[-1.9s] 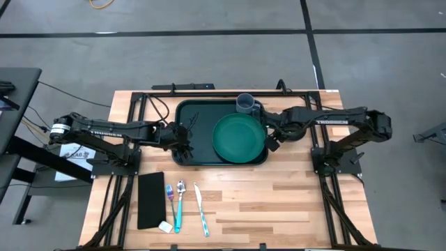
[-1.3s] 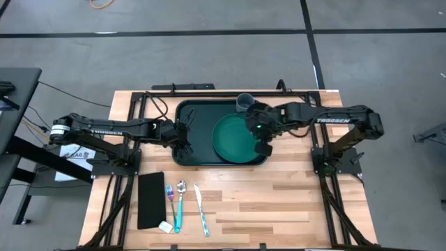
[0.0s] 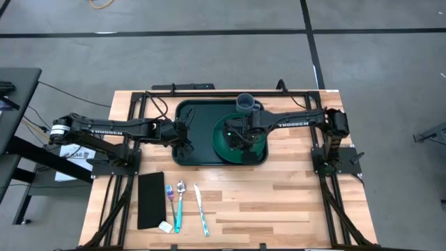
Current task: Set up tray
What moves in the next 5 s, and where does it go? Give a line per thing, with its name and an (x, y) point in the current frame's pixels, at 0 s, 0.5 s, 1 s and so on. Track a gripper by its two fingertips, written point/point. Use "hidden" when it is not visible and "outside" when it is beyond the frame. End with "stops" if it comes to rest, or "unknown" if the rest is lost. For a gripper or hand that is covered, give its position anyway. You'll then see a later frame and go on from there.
robot's left gripper: (187, 137)/(191, 142) (187, 137)/(191, 142) (187, 137)/(191, 141) (187, 136)/(191, 141) (190, 136)/(194, 141) (190, 138)/(195, 142) (191, 140)/(195, 144) (191, 142)/(195, 146) (191, 145)/(195, 148) (191, 147)/(195, 150) (185, 151)/(190, 154)
robot's right gripper: (241, 147)/(241, 147) (242, 148)/(242, 148) (242, 149)/(242, 147) (235, 151)/(235, 148) (242, 147)/(241, 144) (273, 141)/(271, 139) (307, 134)/(304, 131) (313, 130)/(311, 127) (305, 136)/(303, 134) (285, 142)/(285, 139) (278, 143)/(278, 141)

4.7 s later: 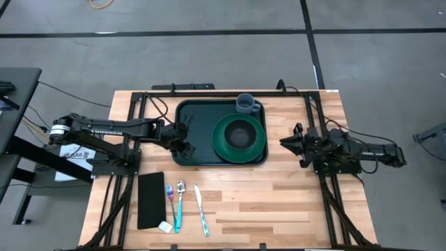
black napkin with white tag: (151, 200) (151, 200) (151, 200) (151, 200) (151, 200) (151, 200) (151, 200) (151, 200) (154, 195) (157, 189) (163, 176)
robot's left gripper: (188, 149)/(193, 152) (184, 154)/(189, 157) (164, 161)/(169, 165) (149, 168)/(152, 174) (151, 174)/(153, 180) (151, 173)/(152, 179) (151, 173)/(152, 179) (152, 177)/(152, 177) (155, 171)/(155, 171) (156, 167)/(156, 167) (165, 156)/(165, 156)

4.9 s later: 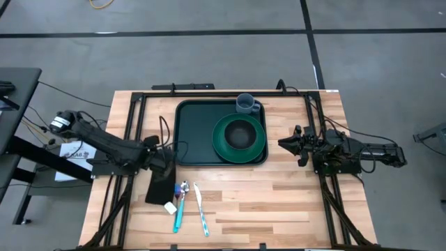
black napkin with white tag: (162, 179) (169, 167) (175, 160) (185, 149) (195, 136) (195, 133) stops
robot's left gripper: (163, 158)/(163, 158) (173, 147)/(173, 147) (184, 142)/(184, 142) (197, 130)/(197, 130) (194, 117)/(194, 117) (196, 114)/(196, 114) (196, 112)/(196, 113) (195, 111)/(196, 114) (195, 113)/(196, 116) (190, 118)/(192, 120) (174, 146)/(177, 147)

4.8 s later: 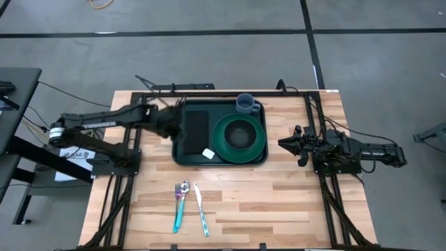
fork with teal handle: (176, 208) (176, 208) (176, 208) (176, 208) (176, 208) (177, 207) (177, 206) (178, 205) (181, 178) (186, 144) (190, 119)
robot's left gripper: (179, 133)/(182, 135) (170, 165)/(173, 167) (171, 191)/(174, 193) (174, 200)/(177, 201) (174, 206)/(178, 206) (176, 207)/(180, 207) (177, 205)/(178, 205) (177, 203)/(177, 204) (185, 193)/(185, 193) (193, 147)/(193, 147) (192, 113)/(192, 113)

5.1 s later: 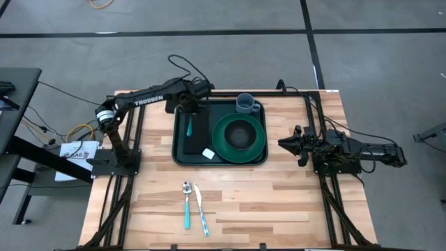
fork with teal handle: (191, 116) (189, 125) (188, 130) stops
robot's left gripper: (191, 113)/(191, 113) (190, 126)/(190, 126) (189, 128)/(189, 128) (189, 128)/(189, 128) (189, 128)/(189, 128) (188, 128)/(189, 128) (187, 127)/(190, 128) (195, 121)/(198, 122) (202, 163)/(206, 163) (178, 206)/(182, 205) (185, 214)/(191, 214)

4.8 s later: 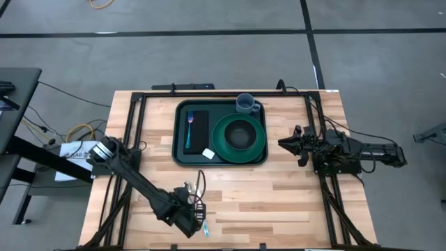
spoon with teal handle: (187, 204) (187, 204) (187, 204) (187, 204) (187, 204) (187, 204) (187, 204) (187, 202) (188, 201) (190, 192) (194, 155)
robot's left gripper: (186, 213)/(190, 213) (186, 210)/(194, 211) (183, 205)/(191, 205) (184, 204)/(192, 204) (188, 204)/(196, 205) (184, 204)/(192, 205) (183, 206)/(191, 207) (183, 206)/(189, 206) (186, 207)/(187, 207) (192, 196)/(194, 195) (194, 157)/(195, 157)

